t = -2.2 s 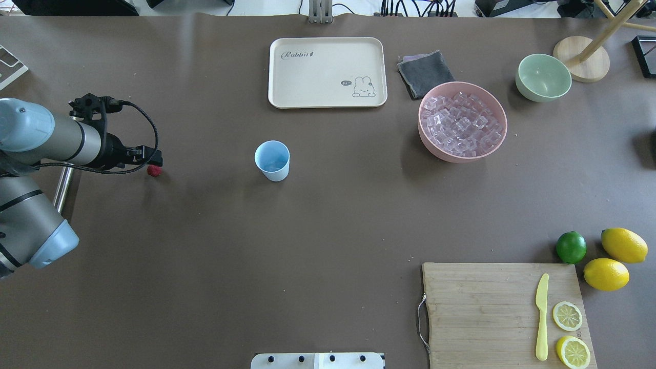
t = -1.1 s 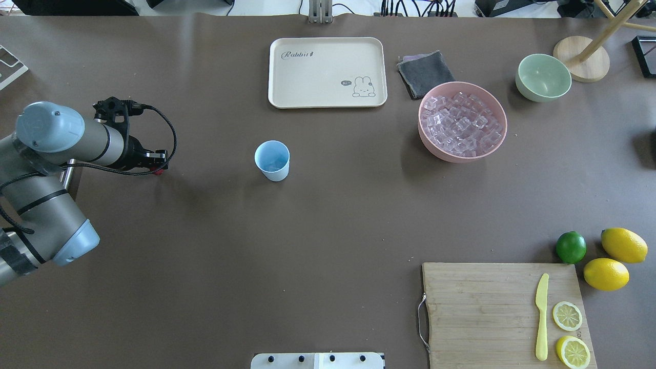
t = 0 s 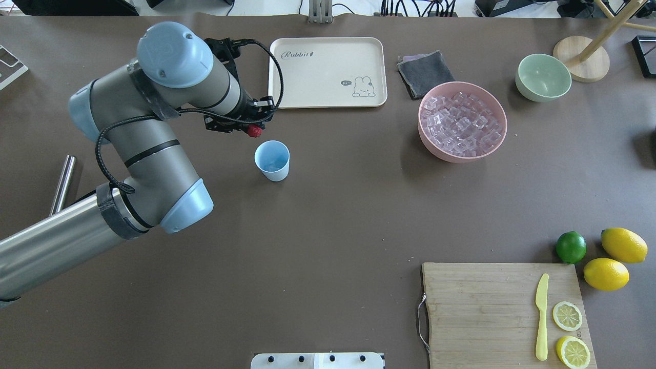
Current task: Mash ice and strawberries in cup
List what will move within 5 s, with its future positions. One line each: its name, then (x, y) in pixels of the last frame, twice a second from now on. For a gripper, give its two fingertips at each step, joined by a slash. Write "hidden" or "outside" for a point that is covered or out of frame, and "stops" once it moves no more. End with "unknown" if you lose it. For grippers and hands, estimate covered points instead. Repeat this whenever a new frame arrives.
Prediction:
red strawberry: (253, 130) (272, 149) (276, 160) stops
steel muddler with black tip: (59, 199) (59, 199) (59, 199) (59, 199) (59, 199) (59, 199) (58, 199) (71, 172) (127, 119) (199, 62) (269, 83)
robot's left gripper: (249, 130)/(262, 126) (258, 140)/(273, 135) (231, 150)/(268, 139) (144, 159)/(182, 154) (59, 165)/(99, 166) (44, 167)/(79, 169) (62, 171)/(74, 172) (69, 156)/(80, 156) (122, 65)/(133, 66) (199, 27)/(211, 29) (267, 47)/(280, 50)

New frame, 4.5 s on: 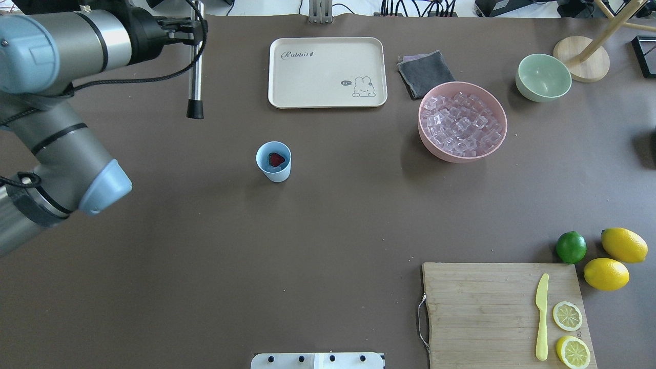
steel muddler with black tip: (196, 62) (266, 83) (275, 88) (275, 90) (274, 94) (270, 94) (269, 95) (271, 108) (274, 120) (274, 126) (275, 119)
robot's left gripper: (195, 25)/(207, 27) (266, 47)/(280, 49) (273, 45)/(286, 48) (270, 48)/(283, 52) (269, 63)/(280, 66) (266, 64)/(278, 67) (264, 52)/(276, 57) (270, 65)/(283, 71) (271, 89)/(283, 94) (270, 99)/(282, 103) (274, 82)/(286, 88)

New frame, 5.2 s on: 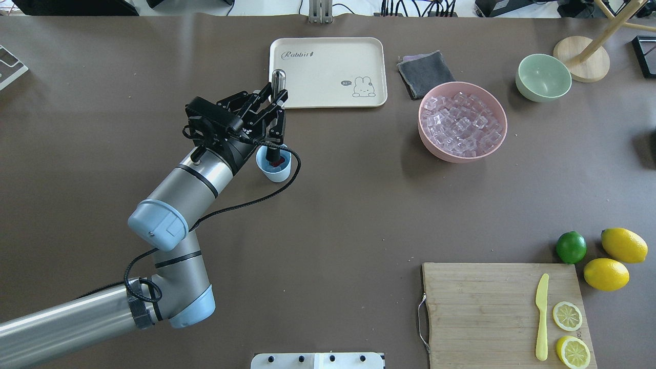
steel muddler with black tip: (276, 117) (276, 122) (272, 82) (214, 46) (136, 69) (63, 125) (71, 160) (100, 164) (113, 155) (117, 151) (118, 151)
robot's left gripper: (273, 86)/(285, 92) (276, 98)/(288, 104) (268, 47)/(280, 51) (219, 1)/(230, 1) (128, 28)/(137, 26) (72, 89)/(81, 87) (29, 152)/(37, 151) (19, 166)/(30, 166) (27, 152)/(50, 151) (14, 150)/(43, 150) outside/(0, 126)

